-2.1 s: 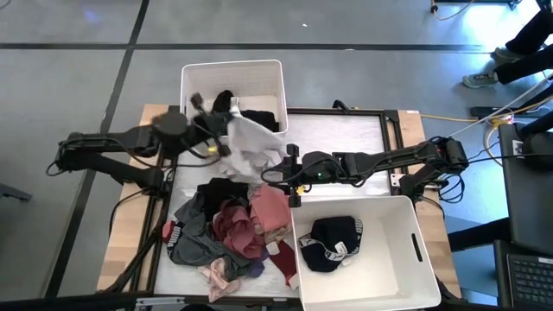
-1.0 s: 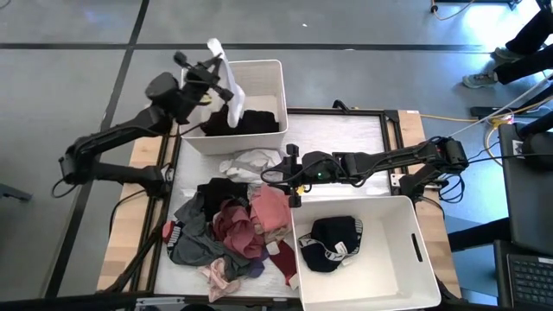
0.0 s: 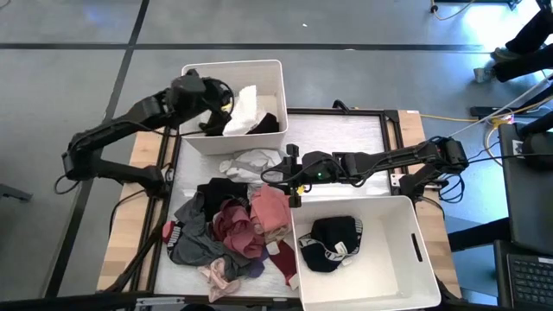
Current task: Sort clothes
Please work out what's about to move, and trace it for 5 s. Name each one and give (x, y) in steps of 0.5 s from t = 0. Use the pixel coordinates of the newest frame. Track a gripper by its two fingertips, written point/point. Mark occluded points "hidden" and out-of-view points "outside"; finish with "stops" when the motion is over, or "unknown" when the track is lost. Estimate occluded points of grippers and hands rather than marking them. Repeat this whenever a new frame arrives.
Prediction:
white and grey sock: (245, 167) (245, 167) (245, 167) (245, 167) (245, 167) (244, 166) (243, 163) (241, 160) (231, 136) (221, 111) (215, 100)
robot's left gripper: (221, 85)/(228, 95) (236, 136)/(237, 148) (237, 166)/(238, 177) (239, 167)/(241, 178) (239, 162)/(241, 172) (240, 167)/(241, 167) (245, 164)/(245, 164) (235, 139)/(235, 140) (217, 107)/(217, 108) (199, 77)/(199, 77) (203, 75)/(205, 77)

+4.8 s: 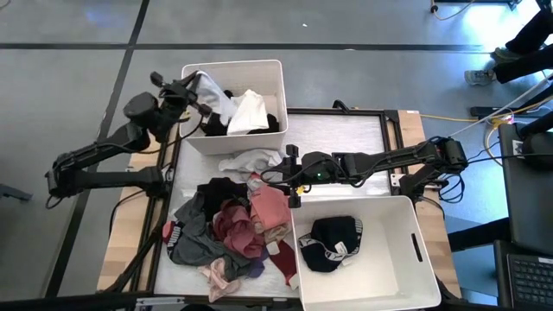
white and grey sock: (215, 97) (215, 105) (216, 113) stops
long grey sock: (252, 165) (252, 165) (252, 165) (252, 165) (252, 165) (252, 165) (252, 165) (252, 165) (251, 165) (245, 158) (208, 116)
robot's left gripper: (198, 72)/(200, 73) (204, 80)/(211, 85) (201, 102)/(209, 111) (227, 130)/(230, 142) (243, 156)/(246, 166) (251, 158)/(256, 167) (254, 157)/(259, 165) (257, 162)/(258, 163) (255, 166)/(255, 166) (232, 134)/(232, 134) (199, 86)/(199, 86)

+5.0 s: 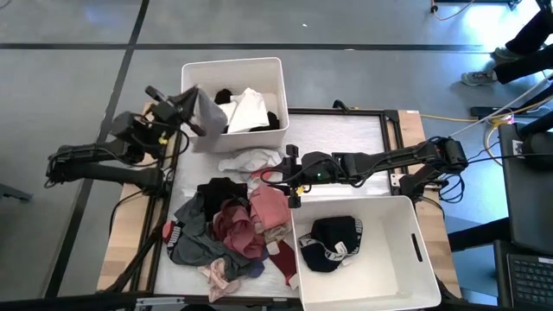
long grey sock: (208, 116) (221, 113) (231, 120) (230, 131) (227, 130) (227, 130) (227, 130) (227, 130) (222, 117) (220, 115) (221, 120)
robot's left gripper: (199, 86)/(199, 86) (211, 73)/(211, 73) (225, 81)/(225, 81) (214, 94)/(221, 102) (225, 139)/(227, 150) (215, 145)/(220, 153) (223, 141)/(227, 148) (228, 135)/(228, 135) (216, 104)/(217, 105) (212, 103)/(217, 108) (199, 110)/(206, 120)

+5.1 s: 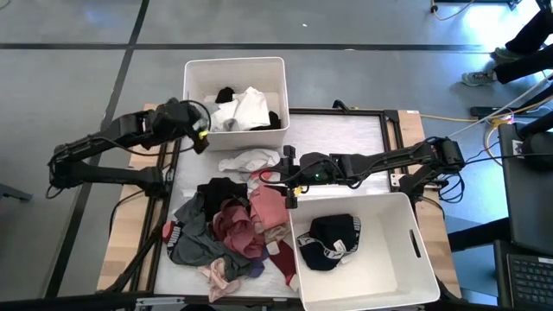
small white sock: (253, 160) (253, 160) (253, 160) (255, 160) (256, 160) (257, 163) (251, 161) (244, 155) (242, 166) (241, 171) (241, 172)
white bin with handle slot: (361, 251) (361, 251) (361, 251) (361, 251) (361, 251) (361, 251) (361, 251) (361, 250) (358, 246) (351, 233) (351, 234)
black underwear with lettered waistband: (329, 241) (329, 241) (329, 241) (329, 241) (329, 241) (329, 241) (329, 241) (329, 241) (326, 237) (320, 227) (320, 228)
robot's left gripper: (203, 117)/(210, 126) (240, 160)/(240, 171) (242, 161)/(245, 170) (237, 156)/(242, 165) (241, 163)/(243, 168) (242, 163)/(243, 164) (242, 157)/(242, 157) (230, 143)/(231, 143) (237, 160)/(237, 161) (237, 169)/(237, 170) (237, 169)/(237, 170)
robot's right gripper: (264, 184)/(264, 171) (264, 185)/(264, 171) (264, 184)/(264, 171) (264, 184)/(264, 171) (264, 184)/(264, 171) (264, 185)/(264, 171) (264, 184)/(264, 171) (264, 184)/(264, 171) (258, 184)/(259, 170) (251, 174)/(254, 161) (250, 173)/(252, 159)

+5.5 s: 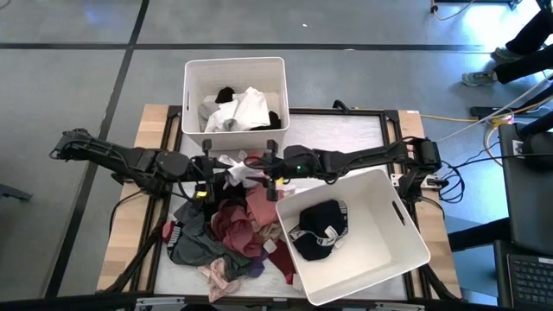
small white sock: (241, 172) (240, 172) (242, 168) (246, 153) (250, 120) (253, 100) (253, 101) stops
robot's left gripper: (237, 168)/(237, 170) (237, 168)/(237, 170) (237, 165)/(237, 171) (228, 168)/(228, 177) (227, 169)/(228, 177) (227, 169)/(228, 177) (227, 169)/(228, 177) (226, 167)/(228, 176) (221, 164)/(223, 172) (230, 168)/(233, 176) (237, 175)/(238, 180)
robot's right gripper: (246, 178)/(246, 168) (246, 171)/(246, 170) (248, 163)/(248, 163) (254, 142)/(254, 142) (266, 90)/(267, 90) (262, 91)/(262, 91) (259, 97)/(265, 88) (273, 138)/(278, 119) (284, 184)/(285, 164) (280, 185)/(281, 165) (277, 187)/(278, 168)

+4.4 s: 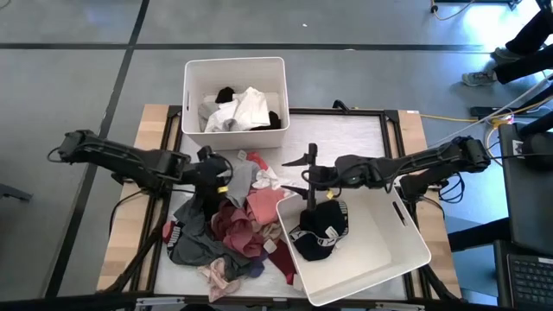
light grey sock: (240, 182) (240, 182) (239, 182) (237, 158) (231, 126) (227, 108) (225, 115) stops
robot's left gripper: (229, 168)/(232, 176) (236, 173)/(237, 180) (236, 172)/(236, 173) (233, 144)/(233, 144) (218, 99)/(218, 99) (214, 86)/(214, 86) (212, 91)/(219, 99) (238, 137)/(238, 150) (248, 166)/(248, 177) (260, 177)/(259, 188) (259, 181)/(259, 187)

